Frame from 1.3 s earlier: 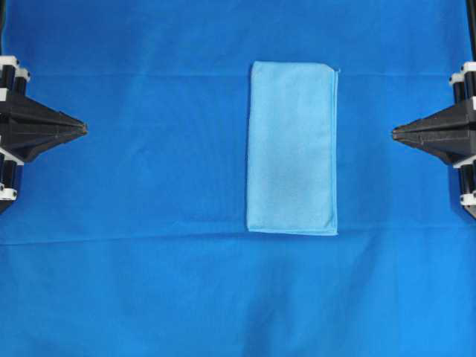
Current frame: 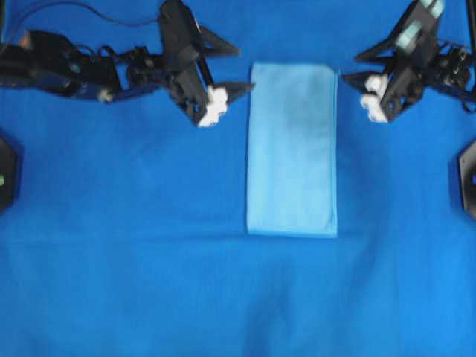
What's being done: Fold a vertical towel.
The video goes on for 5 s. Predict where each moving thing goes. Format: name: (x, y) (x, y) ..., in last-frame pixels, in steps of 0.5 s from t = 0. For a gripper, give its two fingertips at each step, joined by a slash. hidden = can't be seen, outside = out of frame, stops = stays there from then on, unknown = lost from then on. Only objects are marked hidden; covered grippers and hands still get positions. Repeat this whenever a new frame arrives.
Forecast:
light blue towel: (292, 149) (292, 149) (291, 146) (289, 139) (287, 129) (286, 123) (286, 133) (285, 154) (284, 161) stops
robot's left gripper: (241, 47)/(258, 87) (249, 45)/(267, 79) (259, 61)/(264, 71) (259, 68)/(262, 73) (256, 45)/(259, 50) (254, 36)/(257, 42) (253, 60)/(255, 67) (246, 122)/(247, 129) (248, 169)/(248, 176) (251, 180)/(250, 187) (251, 179)/(249, 202)
robot's right gripper: (338, 83)/(359, 50) (323, 84)/(344, 54) (328, 76)/(336, 64) (328, 77)/(334, 66) (329, 56)/(337, 46) (331, 50)/(338, 39) (342, 69)/(349, 56) (333, 130)/(336, 116) (326, 167)/(328, 153) (324, 182)/(326, 168) (321, 197)/(323, 172)

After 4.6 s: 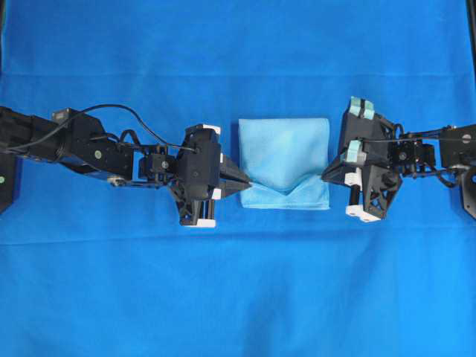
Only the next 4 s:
robot's left gripper: (251, 180)/(250, 187) (251, 180)/(248, 211) (243, 181)/(238, 217) (211, 156)/(204, 199) (114, 131)/(106, 178) (55, 131)/(46, 173) (55, 129)/(49, 169) stops
robot's right gripper: (323, 185)/(325, 171) (322, 214)/(324, 173) (327, 217)/(326, 174) (359, 200)/(352, 149) (425, 176)/(416, 120) (427, 162)/(425, 113) (421, 164)/(420, 117) stops

